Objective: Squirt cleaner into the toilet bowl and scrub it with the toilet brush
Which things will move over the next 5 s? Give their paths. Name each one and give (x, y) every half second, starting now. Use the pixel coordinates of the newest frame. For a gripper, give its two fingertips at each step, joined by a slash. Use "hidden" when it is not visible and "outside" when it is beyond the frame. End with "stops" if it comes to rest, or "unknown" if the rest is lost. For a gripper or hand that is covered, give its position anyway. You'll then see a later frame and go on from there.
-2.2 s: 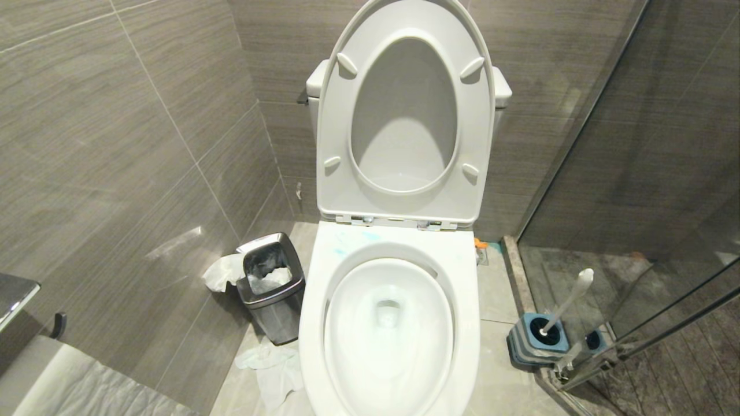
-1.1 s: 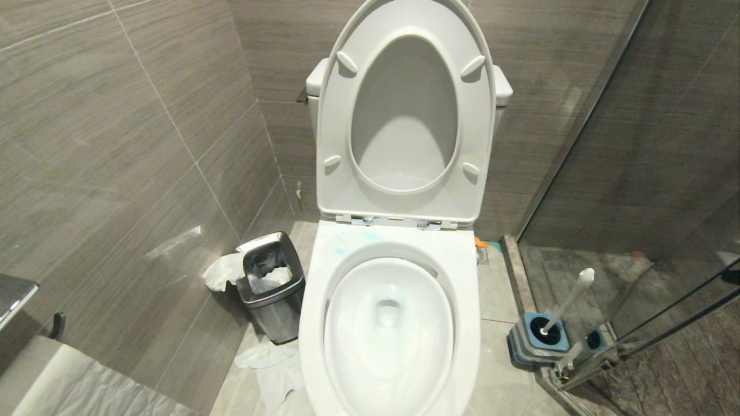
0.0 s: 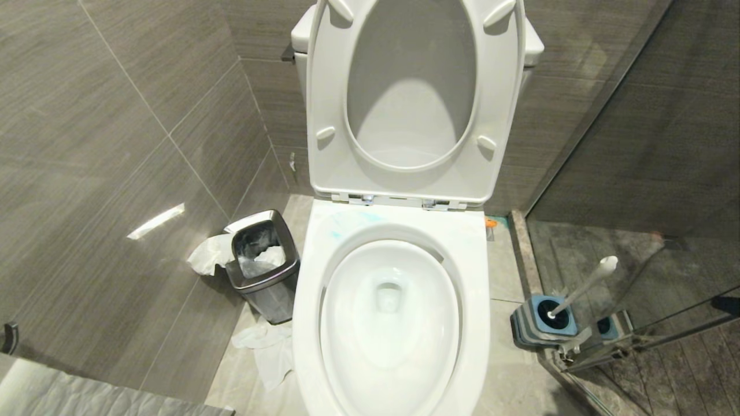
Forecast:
white cleaner bottle with orange nozzle: (475, 251) (484, 236) (495, 220) (502, 209) hidden hidden hidden hidden hidden hidden hidden
right gripper: (711, 299)/(715, 305) (711, 310)/(715, 317) (710, 325)/(714, 332) (708, 343)/(711, 350) (699, 363)/(702, 370) (675, 357)/(678, 364) (625, 300)/(624, 307) (608, 251)/(603, 258) (605, 236)/(600, 243) (605, 229)/(600, 235) (597, 223)/(591, 233)

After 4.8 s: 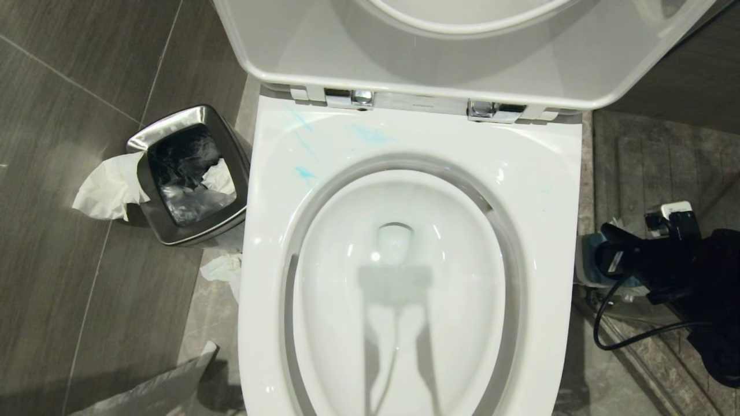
right gripper: (605, 224)/(600, 231) (585, 220)/(579, 235) (565, 216)/(557, 238) (547, 204)/(537, 240) (537, 195)/(524, 237) (530, 191)/(516, 232) (531, 187)/(514, 227) (534, 183)/(513, 223) (530, 190)/(514, 230) (534, 194)/(520, 235) (541, 194)/(530, 235)

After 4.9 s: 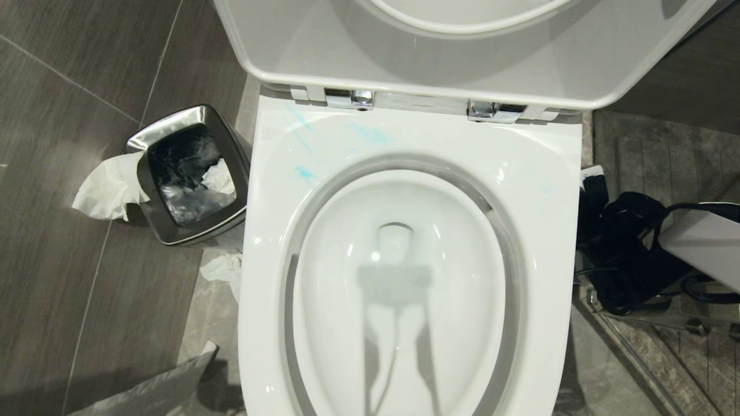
right gripper: (541, 194)/(530, 236) (541, 191)/(530, 232) (534, 187)/(519, 227) (535, 182)/(515, 219) (537, 177)/(512, 211) (538, 174)/(510, 206) (539, 174)/(510, 205) (541, 174)/(510, 204) (541, 174)/(510, 203) (542, 175)/(511, 204) (539, 181)/(510, 211)

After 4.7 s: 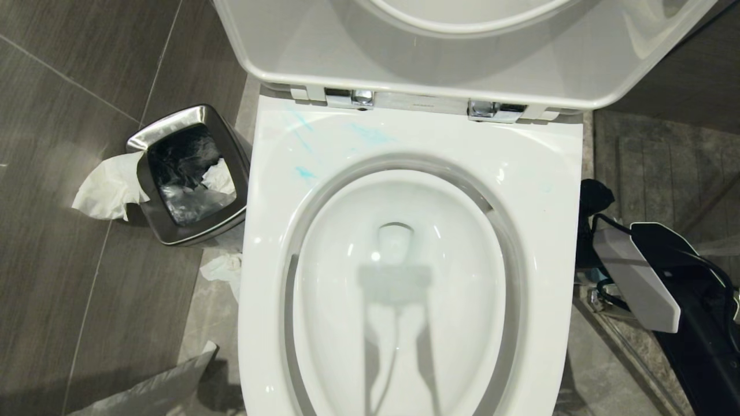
right gripper: (542, 176)/(511, 205) (536, 186)/(508, 218) (532, 193)/(508, 226) (531, 194)/(510, 229) (530, 194)/(513, 232) (532, 190)/(514, 229) (536, 182)/(514, 218) (541, 178)/(512, 210) stops

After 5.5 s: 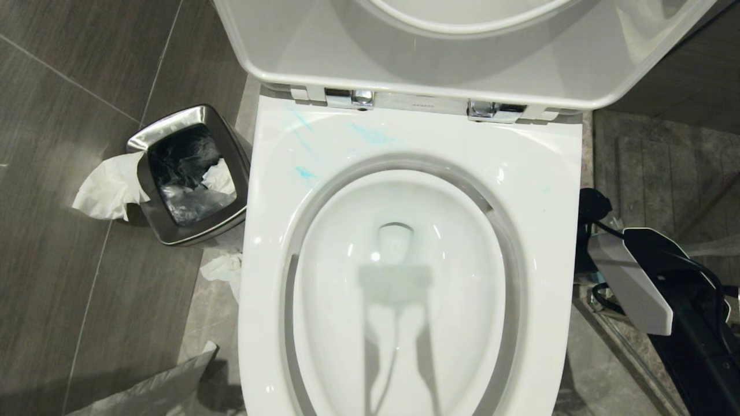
right gripper: (545, 180)/(511, 207) (538, 185)/(509, 216) (533, 190)/(508, 224) (528, 196)/(508, 232) (525, 203)/(509, 242) (527, 214)/(515, 253) (533, 221)/(523, 262) (532, 208)/(520, 248) (530, 192)/(514, 231) (532, 184)/(511, 220) (533, 184)/(509, 218)

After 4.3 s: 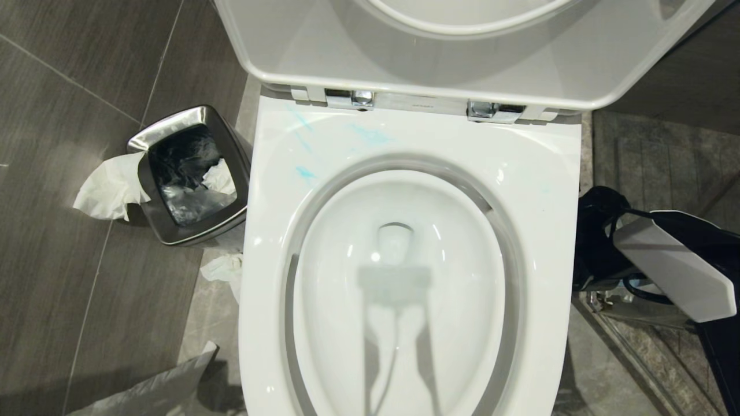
white cleaner bottle with orange nozzle: hidden hidden hidden hidden hidden hidden (550, 156) (586, 123) (635, 88) (672, 76) (693, 94)
right gripper: (532, 184)/(511, 221) (533, 184)/(509, 218) (533, 185)/(508, 216) (534, 185)/(507, 213) (528, 191)/(514, 206) (532, 183)/(519, 196) (552, 149)/(540, 164) (590, 109)/(578, 126) (648, 63)/(635, 81) (694, 39)/(682, 57) (727, 51)/(713, 66)

